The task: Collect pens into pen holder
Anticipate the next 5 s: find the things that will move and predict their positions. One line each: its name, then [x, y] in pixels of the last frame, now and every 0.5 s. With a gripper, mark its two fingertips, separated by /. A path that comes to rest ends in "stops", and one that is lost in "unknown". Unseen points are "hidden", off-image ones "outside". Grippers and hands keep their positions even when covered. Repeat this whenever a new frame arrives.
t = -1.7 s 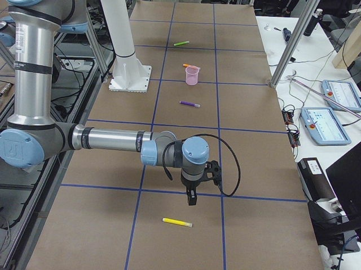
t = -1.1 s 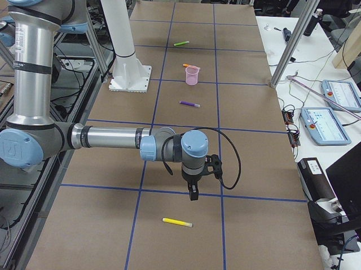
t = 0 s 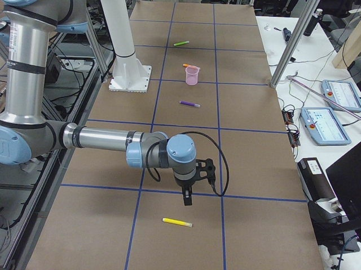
yellow pen: [178, 223] [178, 223] [178, 223] [178, 223] [178, 223] [178, 223] [178, 223] [178, 222] [179, 221] [196, 201] [212, 173]
robot's right gripper: [188, 179]/[189, 200] [184, 208]/[183, 229] [185, 212]/[183, 232] [186, 213]/[184, 230] [186, 217]/[185, 228] [185, 217]/[183, 228] [185, 219]/[183, 228] [185, 220]/[184, 228] [186, 221]/[186, 224] [202, 203]/[202, 206] [229, 157]/[230, 160]

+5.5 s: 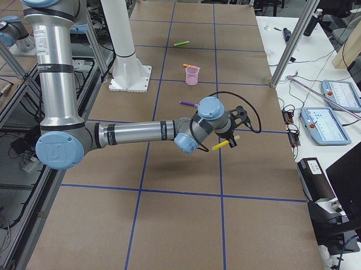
yellow pen: [226, 143] [220, 108] [215, 73] [204, 58] [198, 60] [195, 68] [193, 75] hidden hidden hidden hidden
robot's left gripper: outside outside outside outside outside outside outside outside/[205, 2] [200, 10]/[199, 13] [193, 24]/[193, 29] [186, 34]/[188, 39]
robot's right gripper: [232, 110]/[234, 113] [227, 69]/[229, 71] [212, 57]/[214, 58] [204, 51]/[206, 53] [199, 52]/[201, 54] [196, 55]/[198, 57] [194, 52]/[200, 58] [206, 57]/[212, 68] [225, 77]/[229, 89] [237, 103]/[242, 115] [231, 131]/[235, 146]

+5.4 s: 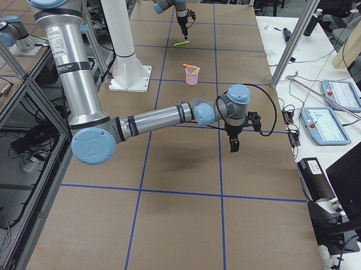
green pen: [181, 43] [181, 43] [182, 42] [184, 40] [187, 41] [194, 47] [200, 53] [204, 59] [200, 63] [197, 68] [193, 72]
robot's left gripper: [183, 38]/[186, 43] [183, 41]/[185, 45] [183, 44]/[183, 46] [183, 44]/[183, 45] [193, 40]/[193, 41] [204, 44]/[203, 44] [205, 53]/[203, 54] [207, 61]/[205, 62] [204, 63]/[202, 63] [200, 65]/[198, 65] [199, 65]/[195, 66]
robot's right gripper: [228, 140]/[231, 156] [226, 141]/[229, 158] [226, 142]/[229, 158] [226, 142]/[229, 158] [227, 140]/[230, 156] [231, 126]/[236, 142] [234, 118]/[240, 133] stops

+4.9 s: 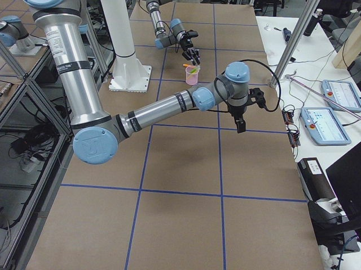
robot's left gripper: [199, 65]/[196, 66] [201, 62]/[191, 64] [206, 62]/[197, 64] [205, 54]/[201, 57] [200, 55]/[196, 61] [194, 63]/[191, 67] [194, 65]/[192, 69] [195, 68]/[193, 71] stops

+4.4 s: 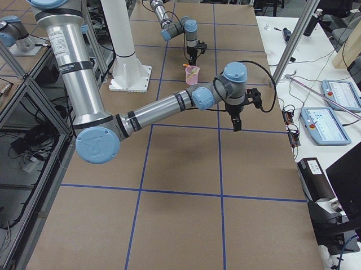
orange pen: [192, 67] [193, 66] [196, 59] [197, 53] [196, 54] [195, 60] [194, 65] [193, 70] [192, 75] hidden hidden
robot's left gripper: [195, 68]/[193, 71] [195, 69]/[194, 70] [199, 61]/[198, 62] [202, 53]/[201, 53] [199, 59]/[197, 60] [199, 63]/[197, 63] [198, 63]/[195, 63] [200, 59]/[190, 61] [200, 58]/[193, 61] [204, 43]/[199, 47] [206, 33]/[201, 38]
robot's right gripper: [232, 116]/[236, 131] [232, 116]/[236, 131] [232, 115]/[236, 131] [232, 115]/[236, 130] [232, 115]/[236, 130] [232, 115]/[236, 130] [232, 115]/[236, 130] [232, 114]/[236, 129] [230, 109]/[233, 124] [221, 99]/[222, 113] [208, 95]/[207, 106]

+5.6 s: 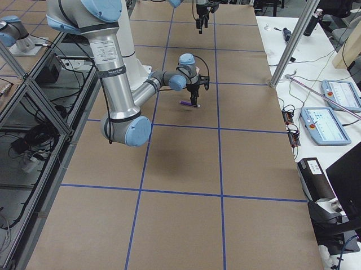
purple pen: [190, 104] [190, 104] [190, 104] [191, 103] [191, 103] [194, 92] [198, 78] [202, 64] [202, 60] [199, 61] [197, 62]
robot's right gripper: [198, 98]/[197, 107] [196, 101]/[195, 107] [194, 103]/[193, 108] [193, 104]/[192, 107] [195, 102]/[194, 104] [207, 83]/[207, 85] [212, 64]/[212, 66] [207, 59]/[207, 60] [202, 60]/[202, 62] [198, 62]/[198, 63] [198, 62]/[198, 64]

